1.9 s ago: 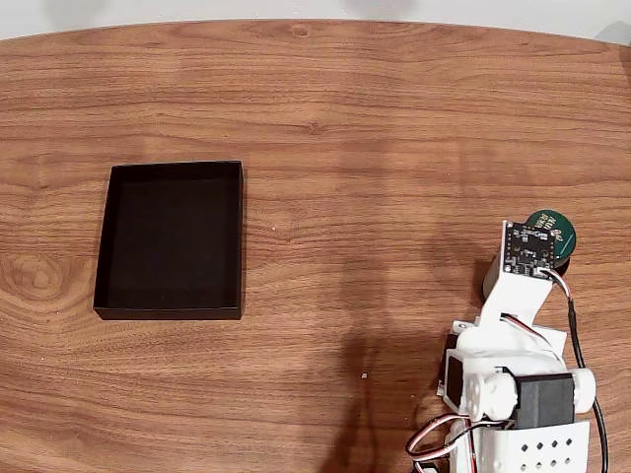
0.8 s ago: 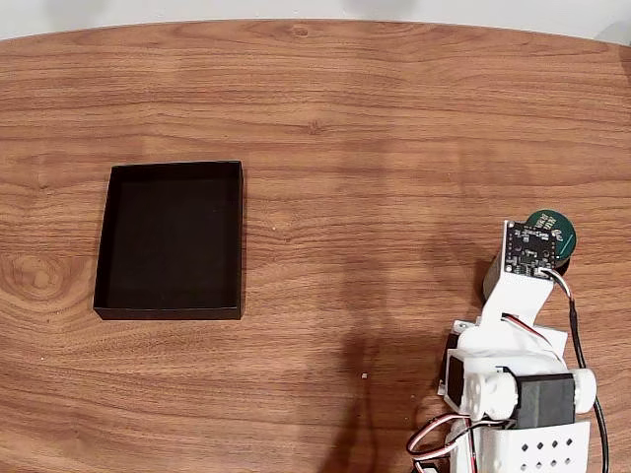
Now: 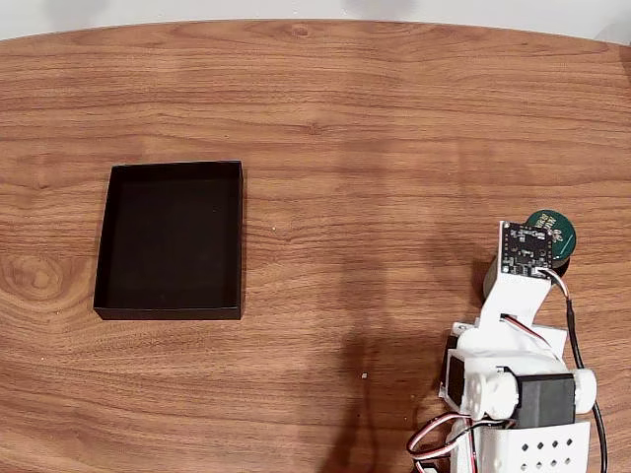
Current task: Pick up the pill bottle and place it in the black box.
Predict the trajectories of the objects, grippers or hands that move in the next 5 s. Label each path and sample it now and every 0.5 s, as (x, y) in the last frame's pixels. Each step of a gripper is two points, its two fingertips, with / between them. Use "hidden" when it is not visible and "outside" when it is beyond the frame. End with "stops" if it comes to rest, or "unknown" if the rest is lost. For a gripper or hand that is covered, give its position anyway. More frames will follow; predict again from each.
gripper: (495, 231)/(495, 232) (494, 236)/(492, 253) (540, 222)/(528, 261) (560, 210)/(543, 271) (590, 227)/(557, 292) (598, 227)/(552, 299) (607, 207)/(562, 276) (627, 200)/(578, 262) outside/(584, 255) (623, 188)/(580, 249) (615, 178)/(578, 236)

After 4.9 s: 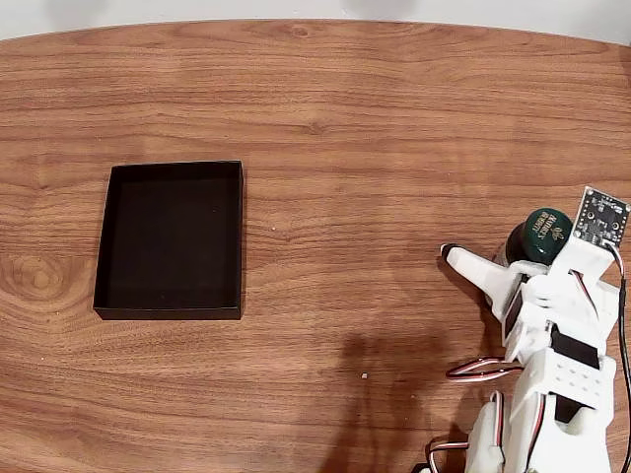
green pill bottle: (527, 260) (529, 257) (524, 251) (516, 244) (511, 242) (504, 239) (498, 236) (495, 235) (498, 223) (500, 216) (489, 176)
gripper: (617, 179)/(579, 237) (612, 175)/(577, 230) (602, 164)/(576, 214) (595, 158)/(578, 197) (592, 162)/(564, 219) (577, 157)/(545, 221) (566, 148)/(539, 209) (566, 141)/(549, 185) (564, 138)/(556, 167) (565, 136)/(556, 164) (551, 116)/(545, 136)

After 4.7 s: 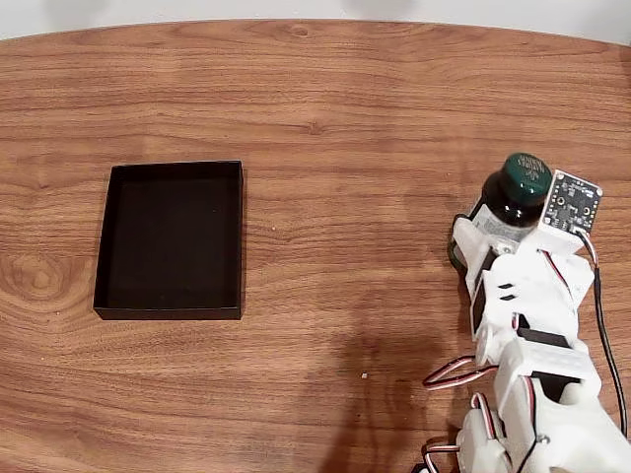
green pill bottle: (500, 215) (482, 150) (486, 149) (489, 148) (487, 148) (484, 149) (480, 149) (479, 149) (487, 146) (480, 176) (443, 196)
gripper: (563, 133)/(554, 161) (540, 102)/(535, 121) (535, 99)/(527, 123) (581, 32)/(563, 80) (602, 37)/(566, 85) (558, 40)/(523, 93) (536, 41)/(504, 93) (529, 56)/(502, 101) (532, 46)/(517, 73) (521, 62)/(507, 92) (488, 78)/(476, 113)

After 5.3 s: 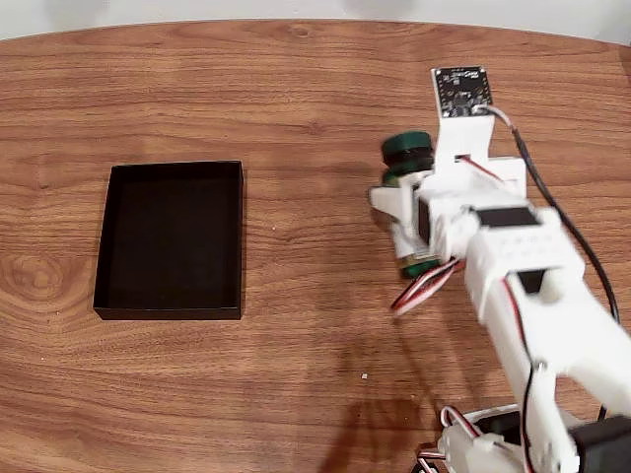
green pill bottle: (417, 206) (328, 177) (272, 169) (219, 171) (178, 184) (141, 199) (154, 191) (162, 195) (168, 200) (172, 205) (172, 205)
gripper: (438, 62)/(433, 97) (340, 38)/(342, 63) (291, 51)/(291, 68) (246, 78)/(242, 88) (195, 118)/(182, 118) (186, 146)/(168, 142) (197, 145)/(183, 140) (209, 152)/(197, 148) (216, 155)/(200, 148) (233, 153)/(216, 148) (242, 156)/(234, 165)

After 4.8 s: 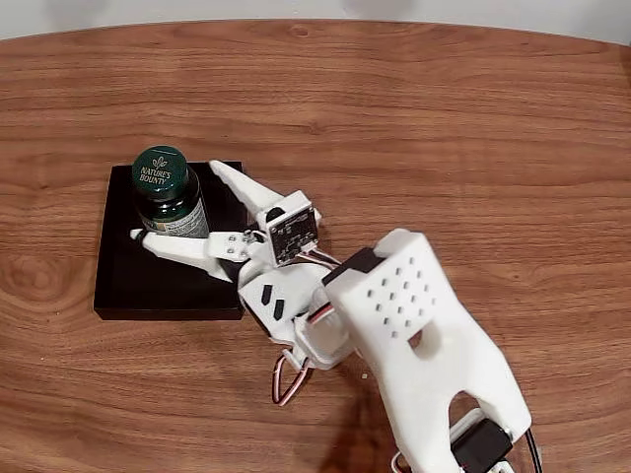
gripper: (237, 151)/(224, 153) (246, 166)/(242, 181) (266, 159)/(267, 183) (369, 116)/(366, 153) (446, 152)/(440, 191) (461, 201)/(460, 209) (468, 236)/(468, 236) (469, 231)/(469, 232) stops

